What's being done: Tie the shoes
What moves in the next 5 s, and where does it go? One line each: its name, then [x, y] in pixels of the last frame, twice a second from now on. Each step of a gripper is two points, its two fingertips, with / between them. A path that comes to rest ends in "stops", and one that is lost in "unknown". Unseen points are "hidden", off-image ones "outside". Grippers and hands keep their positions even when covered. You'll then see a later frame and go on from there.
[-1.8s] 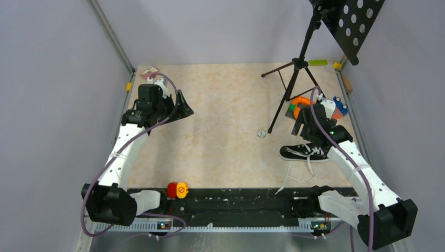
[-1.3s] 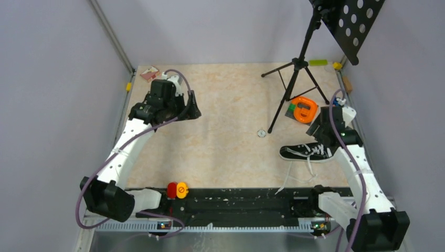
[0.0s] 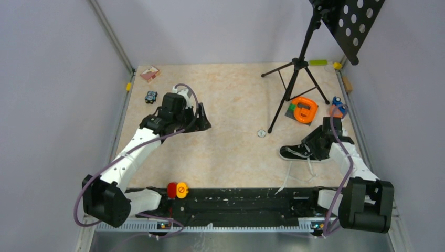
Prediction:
black sneaker with white laces: [305, 152] [305, 152] [301, 147] [261, 142] [218, 101] [209, 91] [219, 141] stops
robot's left gripper: [193, 128]/[210, 126] [192, 130]/[209, 128] [189, 132]/[207, 129] [162, 129]/[182, 124] [136, 126]/[156, 117] [126, 130]/[146, 119] [155, 140]/[174, 134] [184, 145]/[197, 140] [196, 151]/[206, 144] [205, 149]/[208, 147] [202, 147]/[202, 147]
robot's right gripper: [303, 144]/[311, 154] [308, 149]/[310, 152] [309, 149]/[309, 149] [262, 138]/[262, 138] [207, 108]/[207, 108] [219, 90]/[219, 90] [219, 136]/[236, 131] [233, 144]/[250, 144] [239, 138]/[251, 139] [238, 132]/[249, 135] [240, 129]/[249, 131]

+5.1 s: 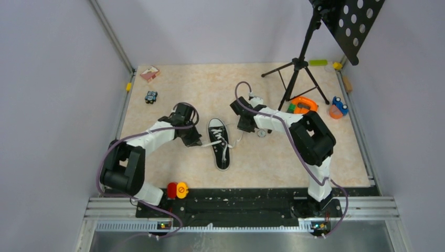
robot's left gripper: [201, 143]/[201, 143] [199, 119]/[199, 119] [193, 149]/[206, 144] [199, 149]/[207, 146] [202, 137]/[202, 137] [211, 140]/[211, 140] [194, 148]/[205, 144] [202, 148]/[202, 148] [200, 126]/[200, 126] [190, 143]/[203, 139] [191, 153]/[199, 148]
robot's right gripper: [245, 129]/[245, 129] [247, 120]/[247, 120] [250, 132]/[250, 132] [249, 132]/[249, 132] [252, 133]/[252, 133] [254, 136]/[254, 136] [254, 137]/[254, 137] [254, 137]/[254, 137] [255, 138]/[255, 138] [257, 141]/[257, 141] [259, 141]/[259, 141]

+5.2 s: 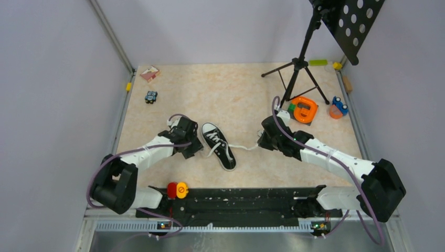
robot's left gripper: [194, 154]/[201, 149] [201, 148]/[201, 148] [206, 119]/[206, 119] [214, 124]/[214, 124] [219, 127]/[219, 127] [189, 140]/[200, 136] [190, 137]/[202, 134] [194, 135]/[205, 135] [203, 143]/[210, 137] stops
robot's right gripper: [259, 141]/[259, 141] [260, 142]/[260, 142] [259, 136]/[259, 136] [256, 134]/[256, 134] [258, 131]/[258, 131] [250, 136]/[261, 138] [249, 139]/[259, 141] [249, 140]/[259, 142] [249, 140]/[259, 142] [254, 144]/[263, 146] [255, 144]/[264, 146]

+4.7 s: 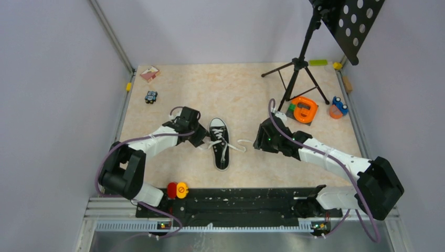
robot's left gripper: [204, 141]/[209, 135] [204, 142]/[209, 137] [207, 138]/[208, 138] [200, 134]/[200, 134] [201, 128]/[201, 128] [204, 129]/[204, 129] [204, 128]/[204, 128] [207, 130]/[207, 130] [208, 131]/[208, 131] [203, 129]/[203, 129] [201, 117]/[201, 117]
robot's right gripper: [255, 145]/[264, 146] [255, 145]/[264, 146] [255, 145]/[264, 147] [254, 145]/[264, 147] [251, 142]/[260, 145] [250, 141]/[258, 148] [251, 138]/[256, 146] [250, 135]/[253, 142] [247, 132]/[249, 138] [244, 130]/[244, 130] [218, 104]/[218, 104]

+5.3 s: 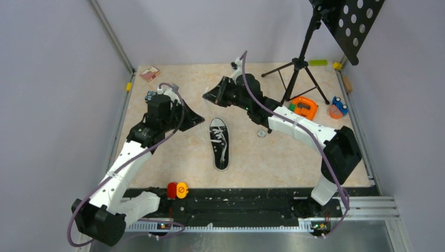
robot's left gripper: [203, 119]/[203, 119] [207, 128]/[207, 128] [213, 122]/[213, 122] [216, 119]/[216, 119] [211, 112]/[211, 112] [204, 111]/[204, 111] [201, 114]/[201, 114] stops
robot's right gripper: [204, 96]/[204, 96] [198, 115]/[198, 115] [194, 136]/[195, 137] [222, 115]/[230, 119] [224, 131]/[234, 130] [202, 151]/[210, 143] [193, 147]/[200, 138] [192, 150]/[198, 140] [189, 150]/[195, 139] [195, 155]/[199, 144] [193, 157]/[195, 146]

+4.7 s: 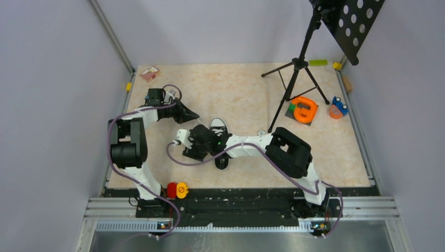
robot's left gripper: [198, 116]/[198, 116] [198, 116]/[198, 116] [198, 116]/[198, 116] [197, 116]/[197, 116] [195, 115]/[195, 115] [196, 115]/[196, 115] [196, 115]/[196, 115] [196, 117]/[196, 117] [196, 118]/[196, 118] [195, 118]/[195, 118] [192, 123]/[192, 123]
robot's right gripper: [193, 155]/[196, 143] [194, 155]/[194, 152] [194, 154]/[194, 154] [188, 147]/[191, 141] [193, 158]/[194, 148] [192, 160]/[193, 149] [190, 156]/[190, 154] [191, 156]/[191, 156] [194, 154]/[194, 154] [199, 142]/[199, 142] [221, 130]/[221, 130]

